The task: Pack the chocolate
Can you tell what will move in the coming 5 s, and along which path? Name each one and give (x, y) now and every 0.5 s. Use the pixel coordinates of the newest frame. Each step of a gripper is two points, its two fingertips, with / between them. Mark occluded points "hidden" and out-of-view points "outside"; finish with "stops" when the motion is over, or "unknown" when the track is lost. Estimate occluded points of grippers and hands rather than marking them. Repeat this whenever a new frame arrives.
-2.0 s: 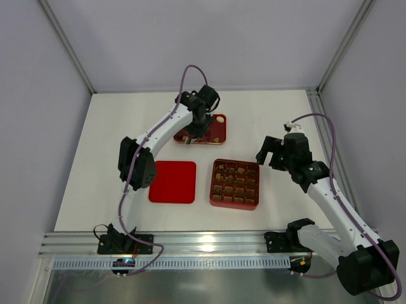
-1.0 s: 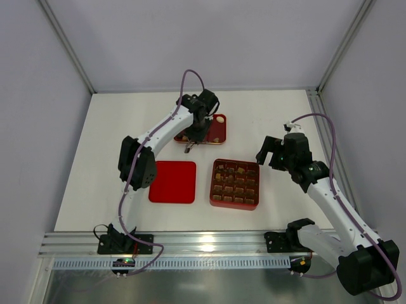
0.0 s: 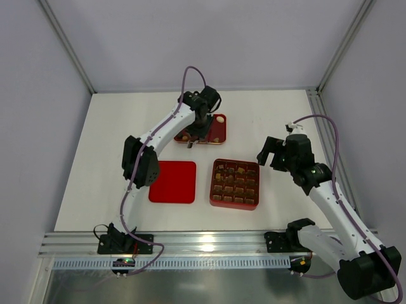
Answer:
metal tongs: (199, 132) (199, 131) (198, 131) (198, 127) (198, 125) (197, 122) (195, 120) (202, 128) (214, 152) (226, 170) (234, 182)
robot's left gripper: (193, 138)/(200, 140) (193, 137)/(199, 140) (193, 138)/(198, 140) (193, 135)/(198, 137) (193, 135)/(197, 137) (192, 132)/(197, 134) (192, 130)/(196, 132) (197, 135)/(202, 137) (207, 156)/(212, 158) (218, 176)/(223, 179) (226, 185)/(231, 189)

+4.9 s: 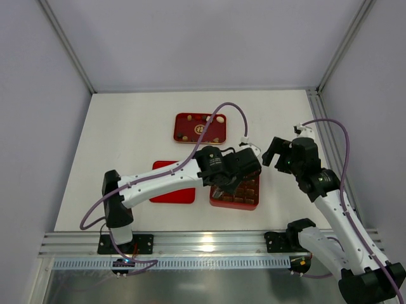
metal tongs: (233, 181) (235, 182) (237, 183) (237, 183) (232, 179) (211, 156) (176, 134) (141, 131) (129, 131) (127, 130) (126, 129)
robot's left gripper: (226, 184)/(231, 187) (228, 186)/(232, 190) (228, 186)/(234, 191) (228, 186)/(234, 191) (225, 180)/(232, 185) (206, 159)/(215, 163) (175, 141)/(185, 142) (134, 135)/(141, 132) (126, 139)/(140, 133) (123, 137)/(140, 130) (121, 131)/(137, 124)
robot's right gripper: (264, 156)/(286, 161) (264, 156)/(286, 162) (264, 156)/(286, 162) (264, 157)/(286, 163) (264, 157)/(286, 163) (263, 157)/(284, 162) (258, 156)/(279, 161) (253, 153)/(274, 158) (252, 152)/(272, 156) stops

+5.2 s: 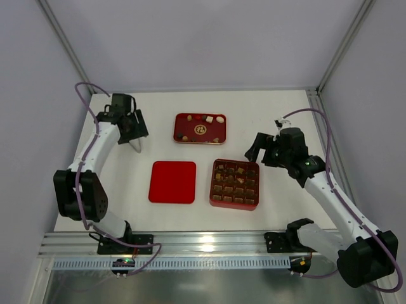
red square lid: (173, 182) (173, 182) (173, 182) (173, 179) (171, 167) (173, 161) (176, 157) (176, 152) (190, 141) (204, 128) (208, 127)
robot's left gripper: (130, 141)/(145, 136) (142, 171)/(152, 169) (149, 177)/(153, 176) (151, 175)/(151, 175) (148, 162)/(148, 162) (149, 158)/(149, 158) (153, 155)/(153, 155) (150, 153)/(155, 151) (158, 133)/(178, 139) (193, 147)/(208, 164) (202, 132)/(214, 147)
robot's right gripper: (246, 154)/(266, 158) (223, 164)/(242, 164) (201, 161)/(221, 158) (189, 161)/(209, 159) (185, 161)/(203, 158) (181, 158)/(198, 156) (179, 158)/(189, 159) (182, 153)/(183, 154) (199, 142)/(200, 143) (212, 130)/(213, 131) (214, 131)/(215, 132)

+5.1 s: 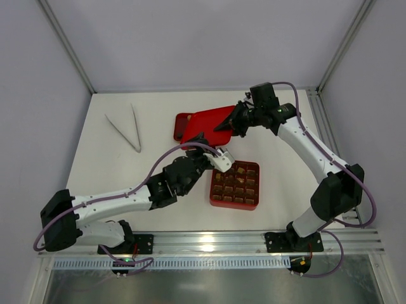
red square lid: (209, 127) (208, 126) (209, 121) (214, 119) (228, 144) (238, 167) (239, 174) (238, 178) (236, 179) stops
robot's left gripper: (204, 132)/(214, 145) (214, 136)/(215, 137) (219, 134)/(220, 135) (209, 117)/(210, 118) (224, 140)/(225, 140) (230, 151)/(230, 151) (232, 161)/(233, 161) (231, 165)/(232, 165) (226, 165)/(227, 163) (220, 165)/(221, 161) (215, 165)/(216, 162)
robot's right gripper: (214, 131)/(215, 132) (215, 129)/(216, 131) (215, 120)/(228, 136) (247, 107)/(262, 121) (251, 142)/(269, 151) (250, 157)/(268, 165) (250, 163)/(268, 171) (250, 166)/(267, 174) (249, 168)/(266, 176) (248, 170)/(264, 178) (248, 171)/(263, 178)

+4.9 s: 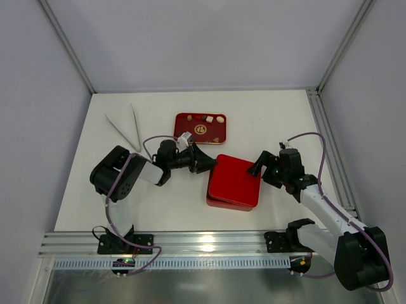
robot's left gripper: (215, 165)/(217, 162) (211, 167)/(212, 164) (206, 169)/(208, 166) (201, 178)/(203, 176) (207, 179)/(209, 178) (207, 181)/(209, 180) (206, 182)/(208, 181) (206, 183)/(208, 181) (205, 183)/(208, 182) (204, 183)/(207, 182) (193, 179)/(201, 175)
robot's right gripper: (248, 171)/(263, 178) (247, 172)/(262, 179) (248, 173)/(261, 179) (249, 173)/(261, 178) (247, 175)/(258, 179) (246, 175)/(258, 178) (244, 177)/(258, 180) (239, 179)/(258, 181) (236, 183)/(257, 182) (234, 181)/(256, 181) (232, 181)/(254, 181)

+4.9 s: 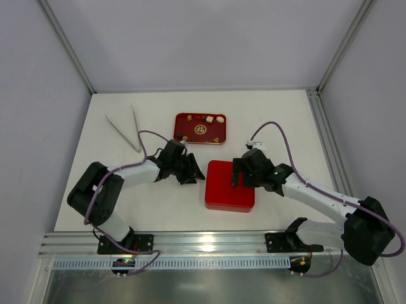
red square lid: (230, 184) (228, 182) (224, 180) (223, 179) (222, 177) (222, 176) (222, 175) (222, 177) (221, 180) stops
red chocolate box with compartments: (230, 187) (228, 186) (224, 184) (223, 183) (222, 181) (222, 180) (222, 179) (222, 180) stops
robot's left gripper: (197, 181)/(204, 178) (191, 173)/(201, 169) (196, 171)/(204, 167) (197, 171)/(204, 168) (199, 170)/(204, 167) (199, 169)/(204, 166) (199, 168)/(204, 165) (199, 170)/(203, 168) (194, 176)/(199, 174) (190, 162)/(200, 160) (177, 150)/(190, 150)
robot's right gripper: (233, 181)/(254, 181) (231, 179)/(252, 180) (226, 176)/(246, 176) (224, 174)/(244, 174) (225, 173)/(244, 174) (225, 172)/(244, 173) (227, 170)/(244, 173) (230, 171)/(245, 174) (235, 175)/(247, 177) (235, 165)/(251, 167) (248, 141)/(269, 143)

